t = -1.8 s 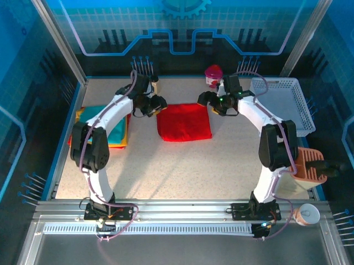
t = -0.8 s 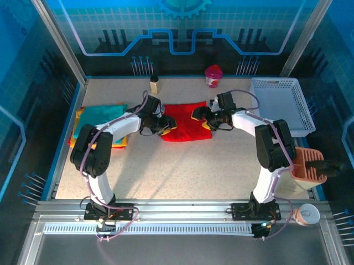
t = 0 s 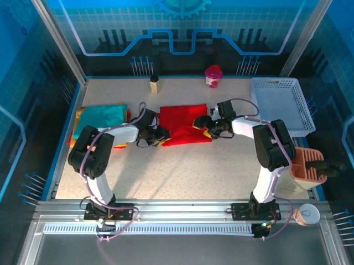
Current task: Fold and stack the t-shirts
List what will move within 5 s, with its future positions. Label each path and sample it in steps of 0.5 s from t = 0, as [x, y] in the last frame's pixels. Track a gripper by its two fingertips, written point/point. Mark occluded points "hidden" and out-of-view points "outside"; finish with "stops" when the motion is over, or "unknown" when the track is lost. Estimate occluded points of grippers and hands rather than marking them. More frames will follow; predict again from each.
red folded t-shirt: [184, 125] [185, 128] [185, 132] stops
robot's left gripper: [164, 142]/[169, 139] [163, 152]/[169, 149] [167, 119]/[174, 115] [170, 127]/[177, 123] [166, 129]/[171, 125] [153, 138]/[163, 133] [149, 145]/[161, 140] [150, 145]/[162, 140] [154, 138]/[166, 134] [156, 135]/[167, 132] [159, 137]/[170, 134]
robot's right gripper: [194, 127]/[203, 134] [198, 136]/[208, 143] [195, 109]/[206, 116] [192, 111]/[202, 118] [193, 113]/[201, 120] [196, 113]/[206, 119] [197, 126]/[208, 132] [200, 126]/[210, 133] stops

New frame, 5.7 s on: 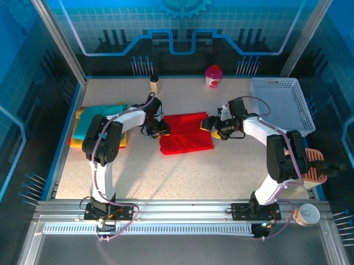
red folded t-shirt: [185, 134] [181, 132] [174, 131] [154, 121] [134, 117] [124, 114] [120, 114] [112, 115] [109, 117] [107, 119] [106, 121]
robot's left gripper: [163, 137]/[168, 135] [164, 134]/[165, 133] [156, 129]/[156, 129] [143, 116]/[143, 116] [122, 110]/[122, 110] [112, 105]/[112, 105] [105, 106]/[106, 106] [96, 109]/[97, 109] [86, 112]/[86, 112] [79, 117]/[79, 117] [65, 119]/[83, 121]

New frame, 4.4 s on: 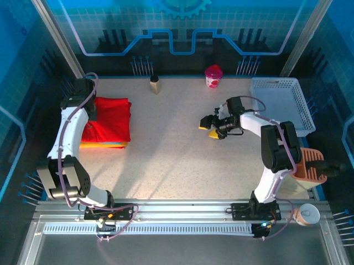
red folded t-shirt: [107, 119] [106, 120] [105, 121] [104, 122] [103, 123] [101, 123] stops
robot's left gripper: [80, 116]/[80, 116] [67, 120]/[83, 122] [76, 114]/[94, 111] [87, 131]/[103, 126] [87, 132]/[103, 126] [87, 115]/[106, 108] [98, 121]/[117, 116] [103, 125]/[121, 120] [102, 124]/[121, 119] [106, 123]/[125, 119] [108, 123]/[127, 120]
robot's right gripper: [199, 128]/[208, 135] [198, 128]/[207, 135] [197, 131]/[206, 137] [195, 131]/[204, 138] [196, 132]/[205, 139] [204, 125]/[214, 132] [226, 123]/[243, 125] [233, 134]/[252, 134] [230, 124]/[249, 123] stops

